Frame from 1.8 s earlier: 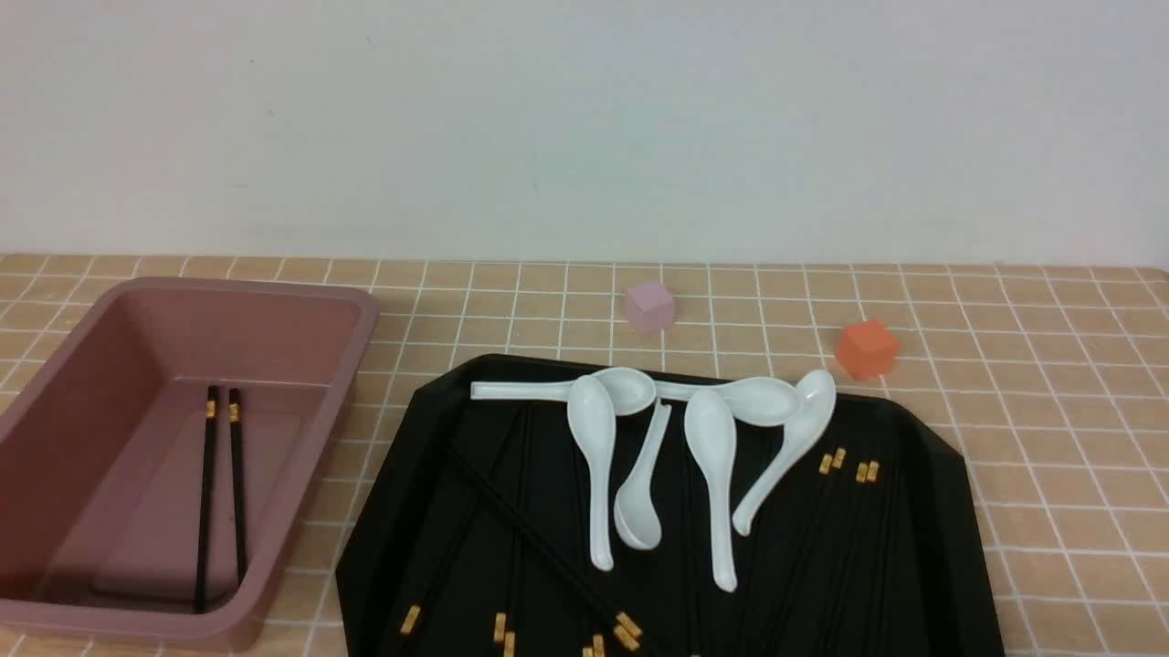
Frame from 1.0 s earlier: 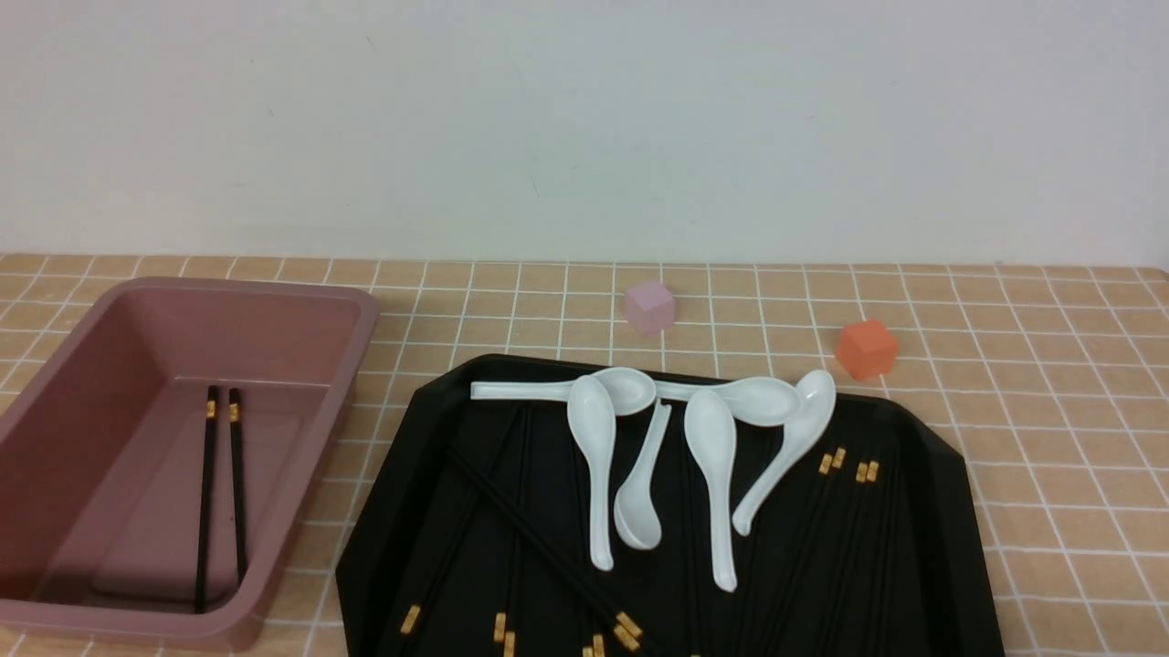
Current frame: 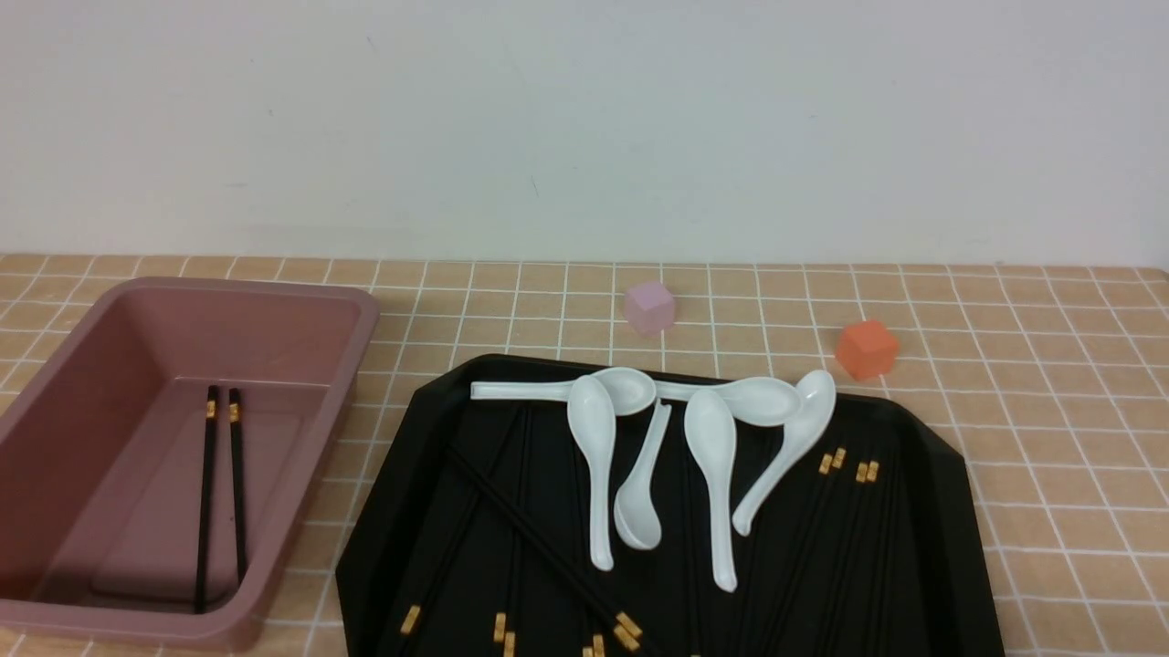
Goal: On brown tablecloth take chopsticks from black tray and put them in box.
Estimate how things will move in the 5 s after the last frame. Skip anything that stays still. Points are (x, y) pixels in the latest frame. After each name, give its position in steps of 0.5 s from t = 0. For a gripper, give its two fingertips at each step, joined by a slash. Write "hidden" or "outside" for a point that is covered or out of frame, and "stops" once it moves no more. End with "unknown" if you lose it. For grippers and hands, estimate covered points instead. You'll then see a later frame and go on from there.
robot's left gripper: outside (61, 607)/(56, 601) (226, 605)/(226, 605) (447, 580)/(458, 589) (545, 525)/(553, 587) (568, 547)/(553, 597) (568, 549)/(552, 597) (570, 556)/(555, 603) (562, 543)/(548, 589) (564, 544)/(551, 582) (570, 545)/(562, 562)

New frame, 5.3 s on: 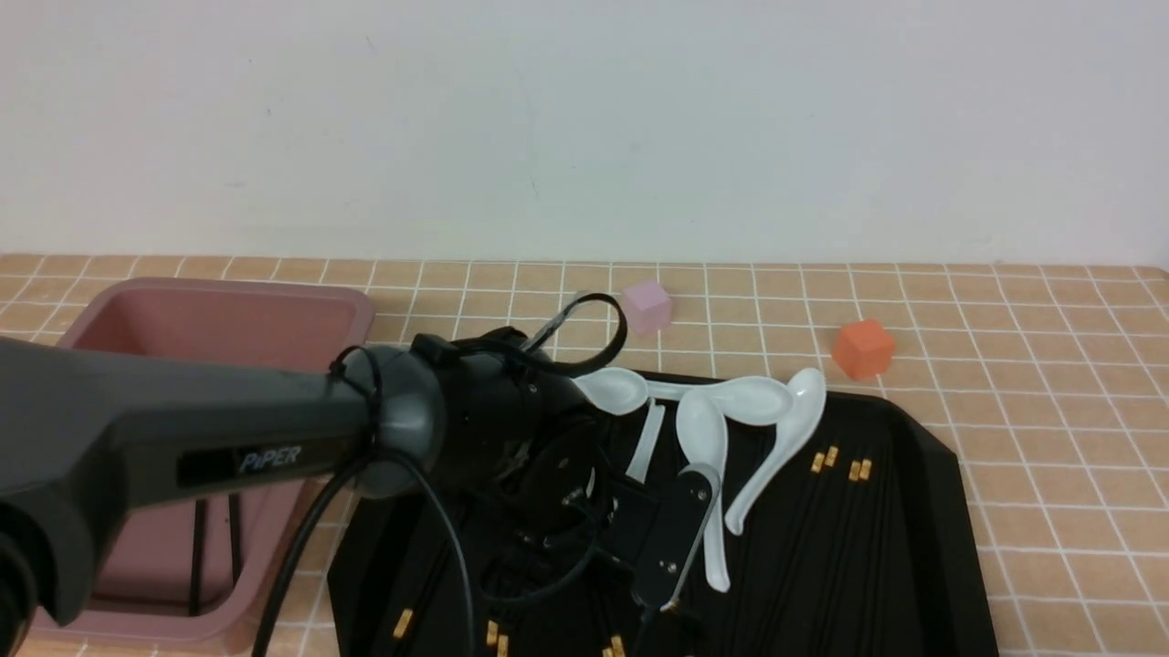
black chopstick with gold band: (544, 549) (537, 549) (541, 440) (271, 309) (114, 375) (147, 446) (176, 485) (188, 500) stops
black chopstick with gold band: (543, 555) (535, 555) (539, 445) (269, 311) (110, 375) (132, 445) (142, 482) (146, 496) stops
robot's left gripper: (569, 554)/(566, 561) (560, 550)/(557, 557) (566, 445)/(565, 453) (244, 200)/(252, 205) (110, 351)/(118, 351) (128, 413)/(175, 409) (14, 335)/(14, 335) outside (164, 646)/(164, 646) outside outside

